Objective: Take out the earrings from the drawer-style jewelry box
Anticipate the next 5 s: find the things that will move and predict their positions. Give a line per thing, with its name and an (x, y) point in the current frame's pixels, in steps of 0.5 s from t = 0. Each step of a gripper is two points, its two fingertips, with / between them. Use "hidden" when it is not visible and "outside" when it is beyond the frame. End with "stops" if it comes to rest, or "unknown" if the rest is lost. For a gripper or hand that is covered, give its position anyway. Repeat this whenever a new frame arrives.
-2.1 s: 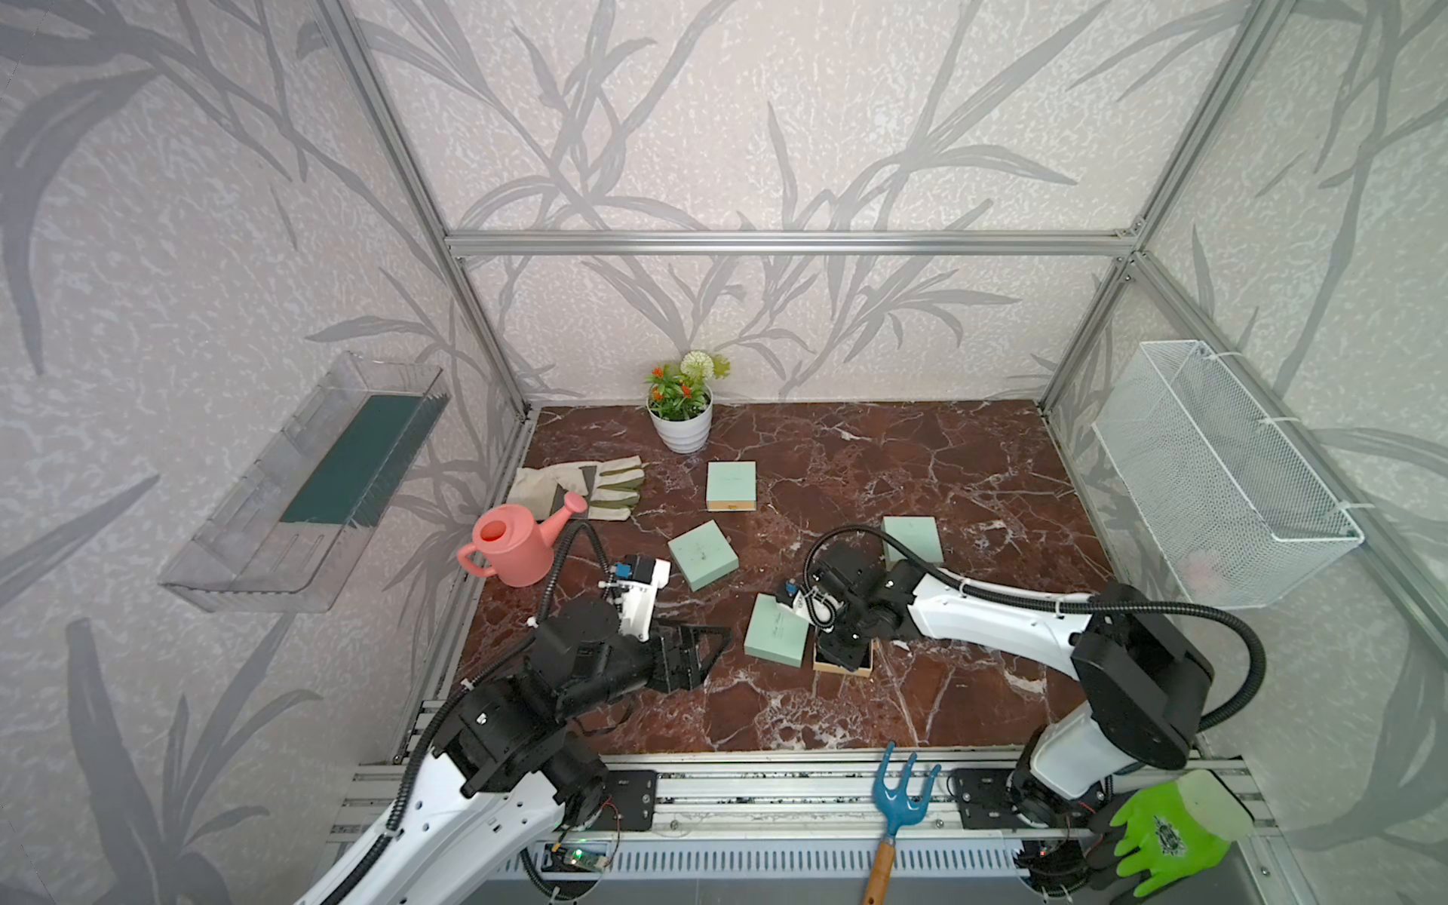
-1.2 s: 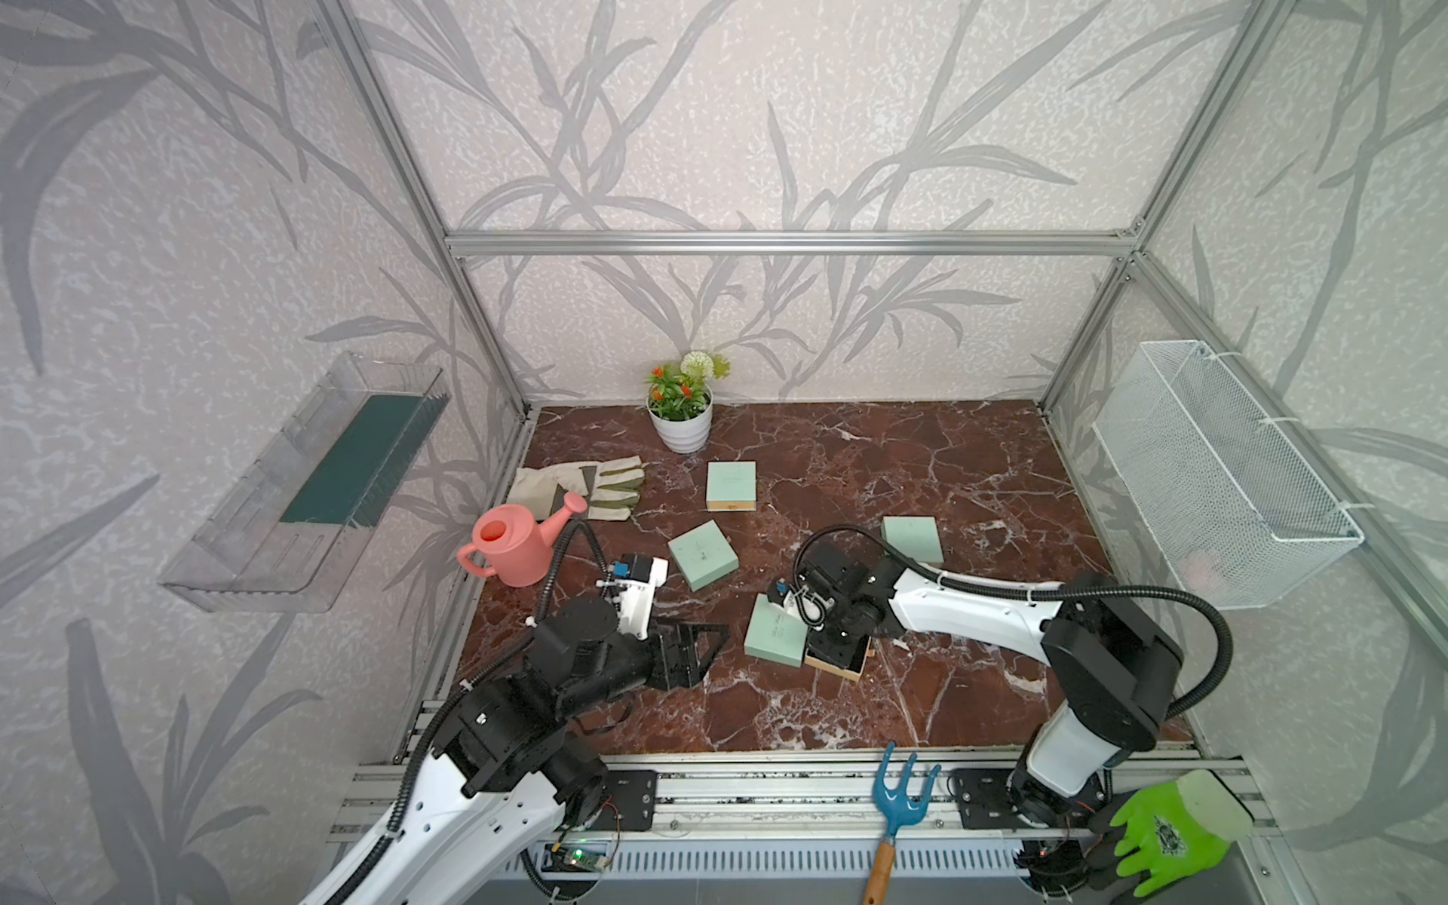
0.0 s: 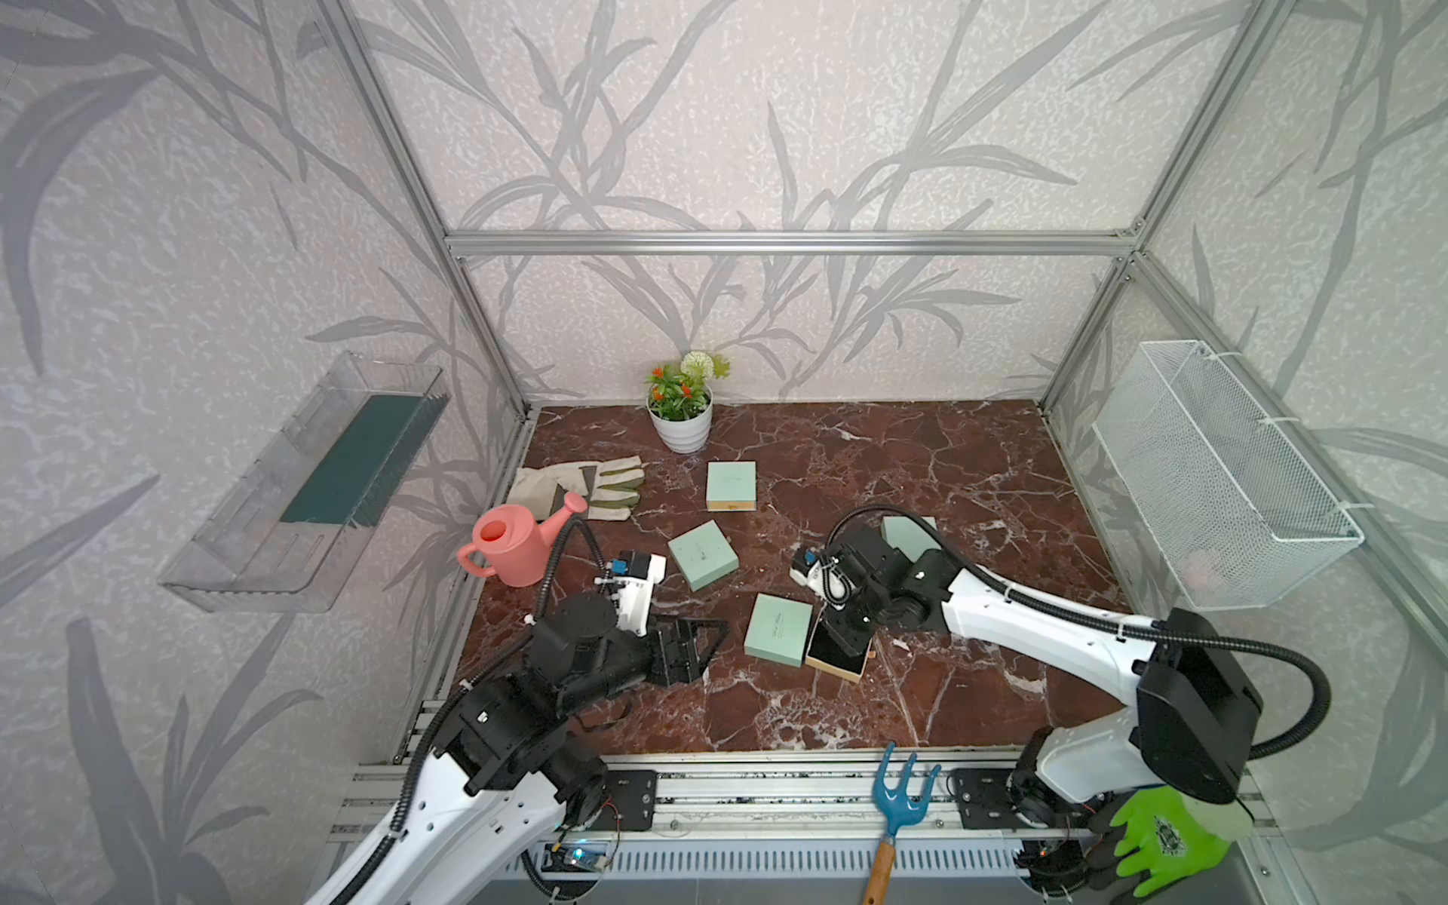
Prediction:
robot's right gripper: (826, 626)/(827, 623) (860, 568)/(863, 567) (833, 606)/(847, 596) (826, 627)/(840, 619) (826, 625)/(836, 620) (824, 615)/(827, 614) (832, 607)/(835, 606) (870, 560)/(872, 560) (860, 554)/(862, 554) stops

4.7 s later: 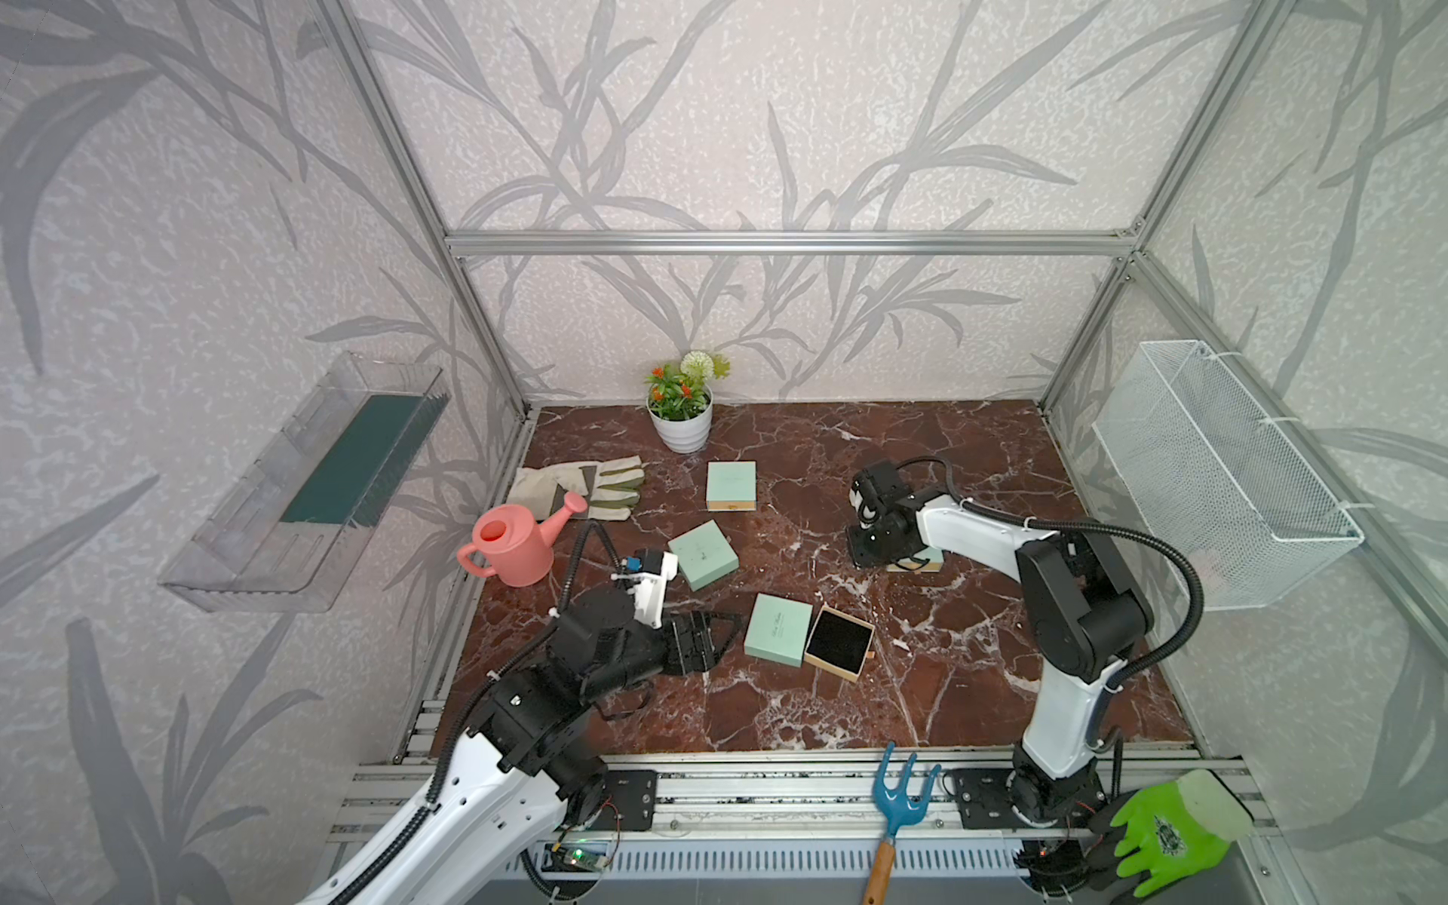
robot's left gripper: (702, 621)/(742, 621) (704, 622)/(745, 620) (723, 621)/(765, 608) (753, 618)/(792, 603) (758, 617)/(796, 601) (755, 617)/(793, 601) (750, 629)/(787, 612) (750, 629)/(788, 613) (747, 639)/(785, 623) stops
robot's right gripper: (856, 556)/(868, 554) (850, 539)/(867, 536) (900, 613)/(903, 613) (884, 643)/(887, 643) (873, 636)/(875, 636) (865, 629)/(868, 629) (867, 625)/(876, 624) (857, 641)/(875, 639) (860, 634)/(867, 634) stops

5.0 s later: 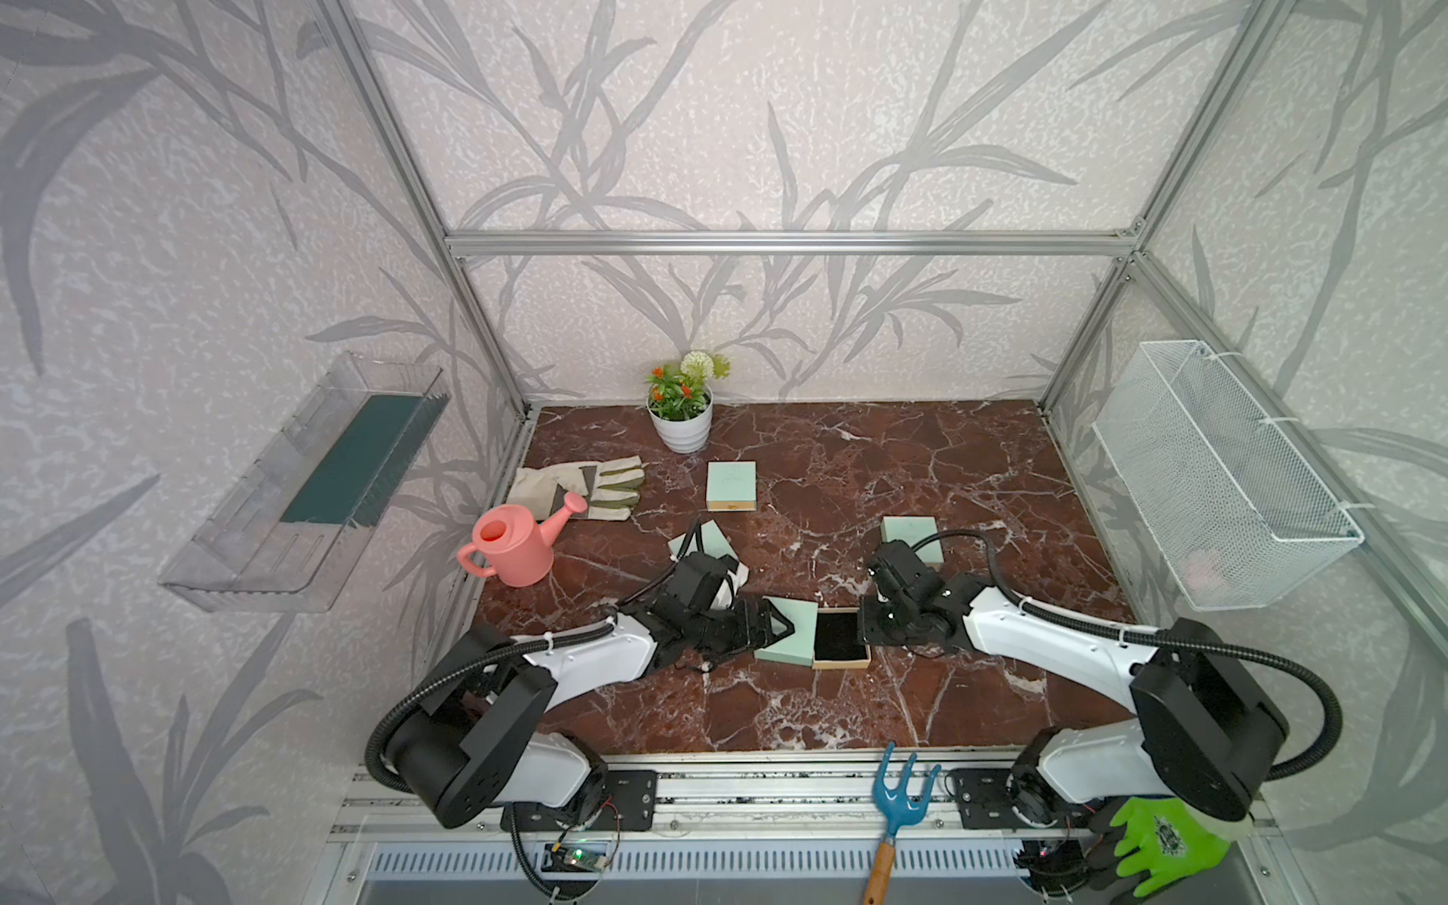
robot's left gripper: (756, 645)/(793, 631) (762, 648)/(799, 635) (762, 649)/(799, 635) (763, 650)/(800, 636) (768, 652)/(805, 640) (770, 650)/(807, 638) (765, 635)/(801, 619) (781, 638)/(817, 623) (784, 637)/(820, 622) (753, 619)/(782, 606) (787, 677)/(788, 676)
robot's right gripper: (865, 627)/(867, 627) (870, 628)/(873, 628) (878, 634)/(881, 634) (879, 632)/(882, 632) (871, 627)/(874, 628) (850, 617)/(865, 619) (886, 619)/(890, 620) (852, 634)/(855, 634) (839, 627)/(843, 628) (852, 599)/(896, 601) (794, 571)/(835, 567)

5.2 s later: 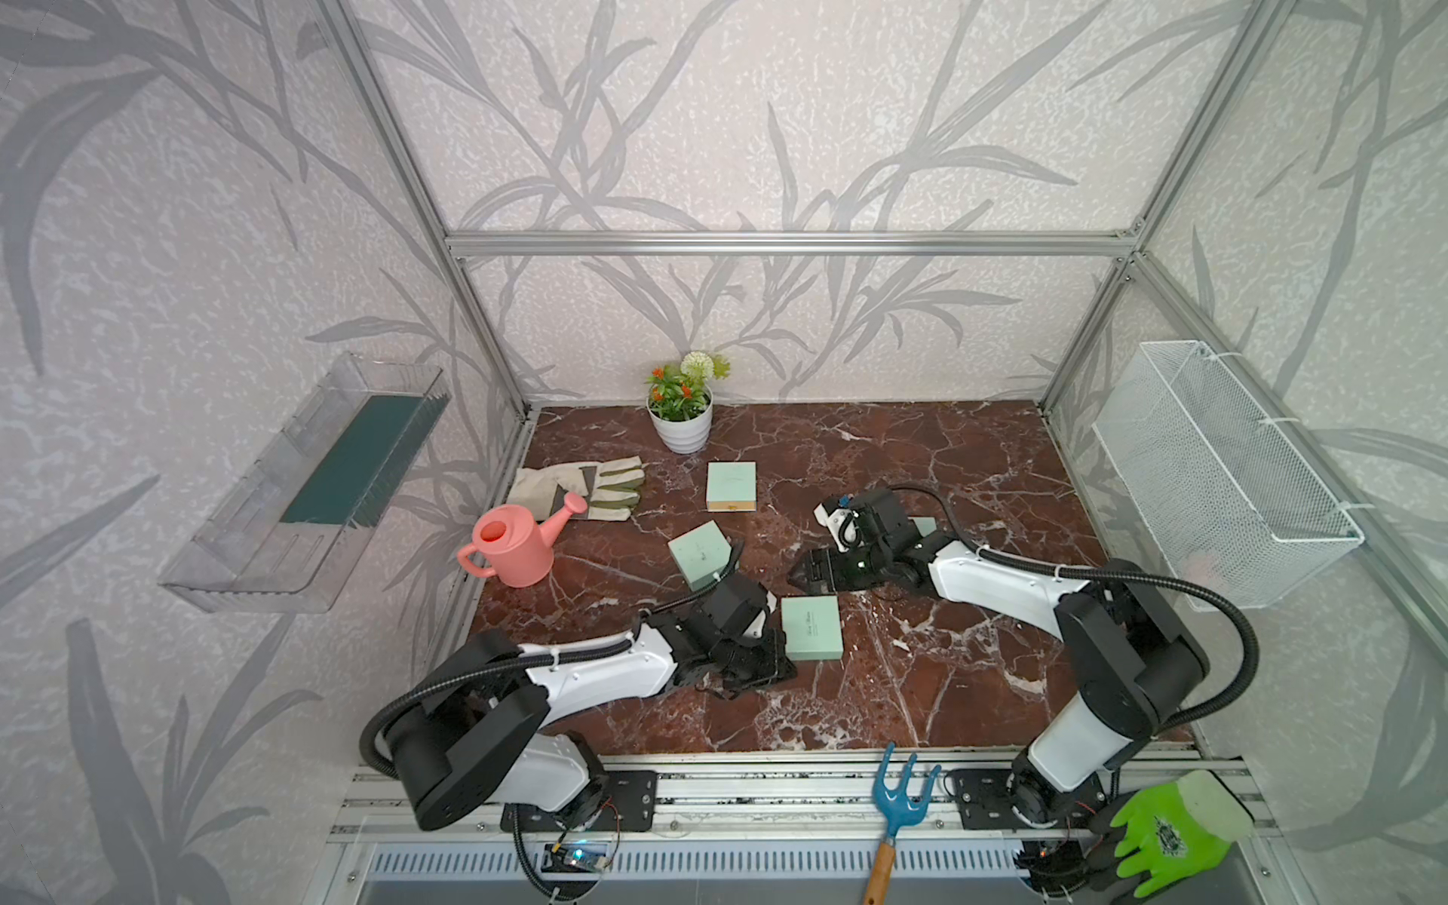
mint green jewelry box sleeve: (812, 627) (812, 612) (811, 592) (810, 571) (815, 560) (821, 551) stops
robot's left gripper: (795, 674)/(796, 674) (797, 665)/(798, 665) (787, 636)/(788, 635) (785, 592)/(786, 591) (788, 558)/(789, 557) (793, 553)/(794, 552) (798, 549)/(799, 549) (795, 546)/(796, 545) (773, 523)/(777, 520) (653, 570)/(682, 527) (674, 563)/(698, 522)
robot's right gripper: (788, 578)/(826, 574) (787, 591)/(819, 591) (799, 597)/(828, 598) (798, 565)/(831, 566) (805, 557)/(839, 557) (810, 553)/(844, 552) (814, 548)/(849, 546) (820, 546)/(856, 543) (825, 528)/(863, 524) (722, 546)/(761, 535) (702, 556)/(736, 551)

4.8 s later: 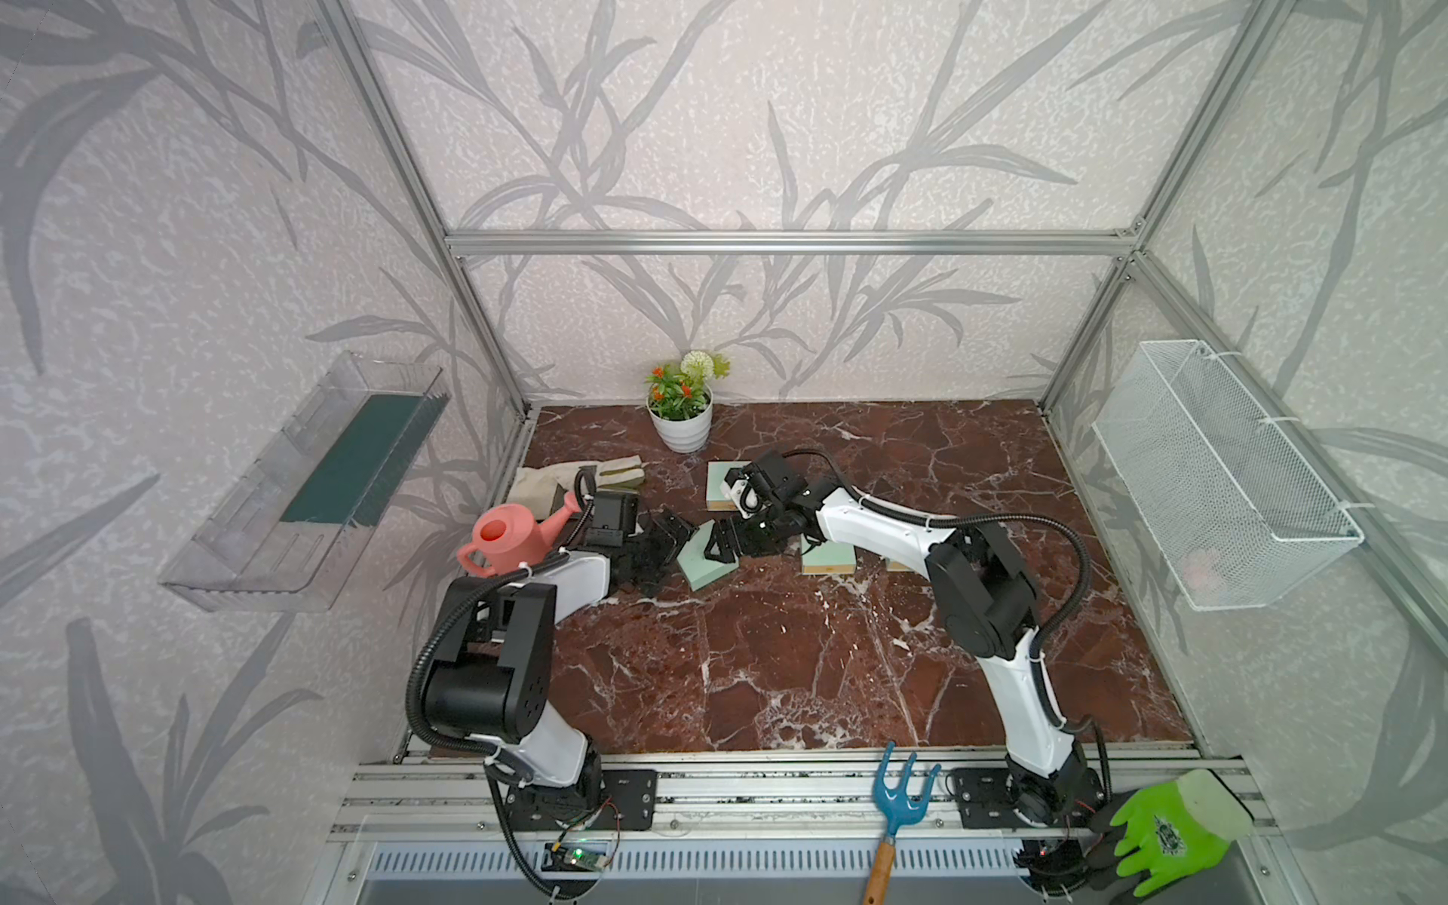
mint green jewelry box sleeve: (706, 554) (706, 551) (708, 550) (716, 560) (731, 586) (746, 612) stops
robot's left gripper: (670, 571)/(696, 528) (679, 555)/(702, 517) (681, 553)/(704, 516) (696, 556)/(720, 521) (710, 605)/(742, 574) (704, 618)/(742, 589) (739, 610)/(740, 609) (750, 619)/(751, 619) stops
robot's right gripper: (705, 554)/(739, 549) (703, 557)/(736, 552) (701, 560)/(733, 556) (710, 592)/(741, 587) (731, 650)/(762, 642) (761, 655)/(791, 651) (782, 633)/(798, 634) stops

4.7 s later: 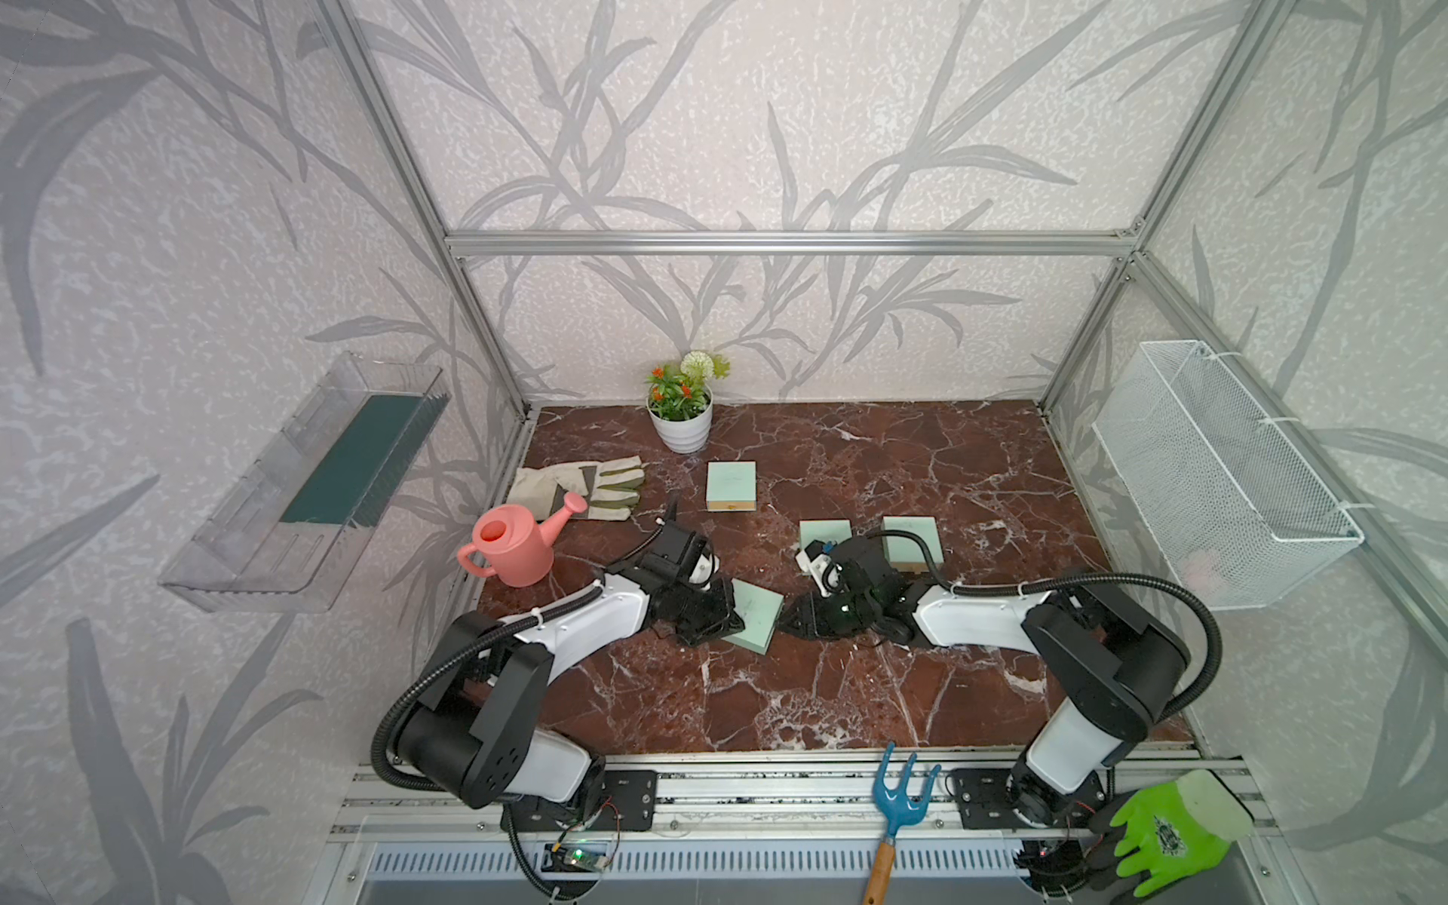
mint green jewelry box sleeve: (751, 618) (751, 618) (751, 618) (754, 619) (762, 622) (770, 624) stops
robot's left gripper: (743, 627)/(744, 627) (743, 627)/(744, 627) (743, 627)/(744, 627) (742, 628)/(744, 627) (741, 626)/(742, 626) (748, 623)/(749, 622) (779, 633)/(780, 633) stops
robot's right gripper: (776, 625)/(789, 626) (776, 629)/(788, 630) (774, 629)/(780, 630) (776, 630)/(778, 630) (787, 640)/(789, 640) (796, 645)/(797, 645) (796, 645)/(798, 645) (796, 645)/(798, 645) (802, 644)/(803, 645) (813, 653)/(814, 654) (824, 660)/(825, 660)

